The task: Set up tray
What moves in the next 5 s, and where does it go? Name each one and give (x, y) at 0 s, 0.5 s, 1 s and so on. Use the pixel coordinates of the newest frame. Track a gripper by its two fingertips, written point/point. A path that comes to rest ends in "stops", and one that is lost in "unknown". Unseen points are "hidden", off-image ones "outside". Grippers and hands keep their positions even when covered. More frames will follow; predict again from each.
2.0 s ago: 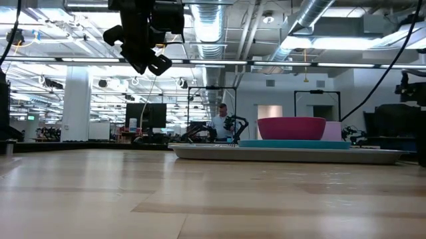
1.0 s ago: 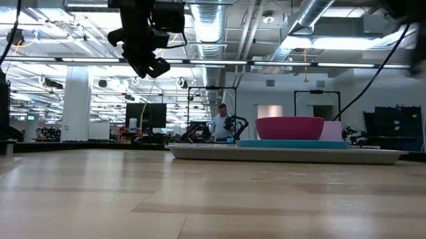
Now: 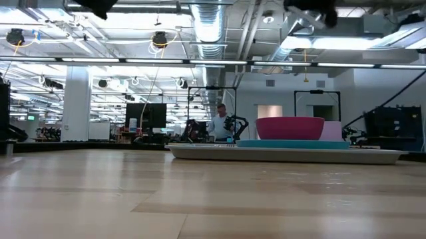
white and teal wrapped packet: (306, 17) (284, 15) (262, 13) (244, 11) hidden hidden hidden hidden hidden hidden hidden
robot's left gripper: (106, 19)/(107, 20) (160, 10)/(160, 9) (174, 20)/(174, 20) (196, 10)/(196, 9) outside outside outside outside outside outside outside
robot's right gripper: (285, 6)/(285, 8) outside/(263, 0) outside outside outside outside outside outside outside outside outside

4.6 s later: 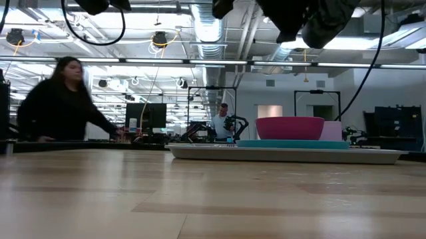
white and teal wrapped packet: hidden hidden hidden hidden hidden (213, 21) (195, 58) (211, 106) (215, 110) (212, 117) (211, 122)
robot's left gripper: outside outside outside outside outside outside (188, 25)/(188, 25) (219, 77)/(219, 77) (228, 98)/(228, 98) (216, 104)/(216, 104) (220, 108)/(220, 108)
robot's right gripper: outside outside outside outside outside (213, 15)/(209, 23) (216, 85)/(217, 90) (264, 58)/(267, 61) (286, 58)/(288, 59) (295, 65)/(298, 66) (295, 64)/(298, 65)

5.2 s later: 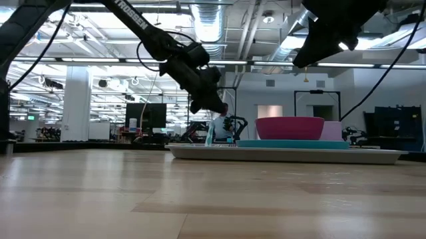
white and teal wrapped packet: (213, 124) (210, 130) (208, 136) (205, 141) (204, 143) stops
robot's left gripper: (225, 113)/(225, 113) (222, 136)/(224, 135) (223, 139)/(225, 139) (225, 141)/(226, 140) (222, 140)/(224, 140) (226, 139)/(228, 139) (218, 133)/(220, 133) (200, 135)/(201, 136) (202, 138)/(203, 138) (209, 142)/(210, 142) (207, 145)/(207, 145)

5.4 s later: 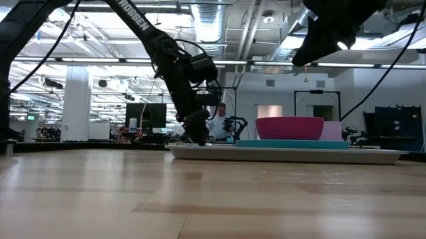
robot's left gripper: (203, 147)/(203, 147) (195, 146)/(195, 146) (195, 147)/(195, 147) (195, 133)/(195, 133) (180, 140)/(180, 140) (187, 145)/(187, 145) (196, 139)/(196, 139) (191, 150)/(191, 150) (197, 145)/(197, 145) (208, 147)/(208, 147) (208, 150)/(208, 150)

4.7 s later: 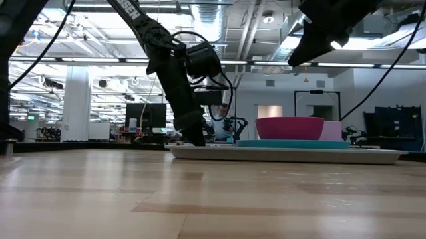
white and teal wrapped packet: (196, 145) (197, 145) (197, 145) (202, 145) (207, 145) stops
robot's left gripper: (206, 152)/(206, 152) (210, 149)/(210, 149) (210, 145)/(210, 145) (219, 155)/(219, 155) (225, 151)/(225, 151) (203, 72)/(203, 72) (123, 47)/(123, 47) (111, 45)/(111, 45) (115, 46)/(115, 46) (112, 38)/(112, 38) (115, 54)/(115, 54)
robot's right gripper: (290, 64)/(293, 65) (287, 63)/(289, 64) (280, 63)/(282, 63) (280, 64)/(282, 64) (280, 64)/(282, 64) (288, 60)/(289, 60) (293, 58)/(293, 56) (310, 34)/(311, 37) (334, 21)/(332, 27) (359, 6)/(353, 13) (350, 20)/(346, 25)

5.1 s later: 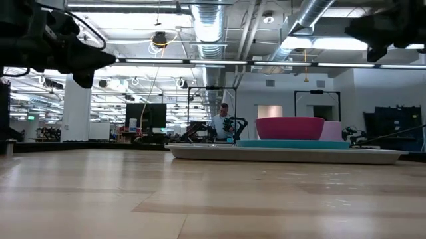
robot's left gripper: (115, 58)/(115, 58) (118, 78)/(118, 78) stops
robot's right gripper: (349, 25)/(345, 30) (348, 35)/(344, 38) (348, 39)/(344, 44) (345, 47)/(341, 51) (344, 50)/(340, 55) stops

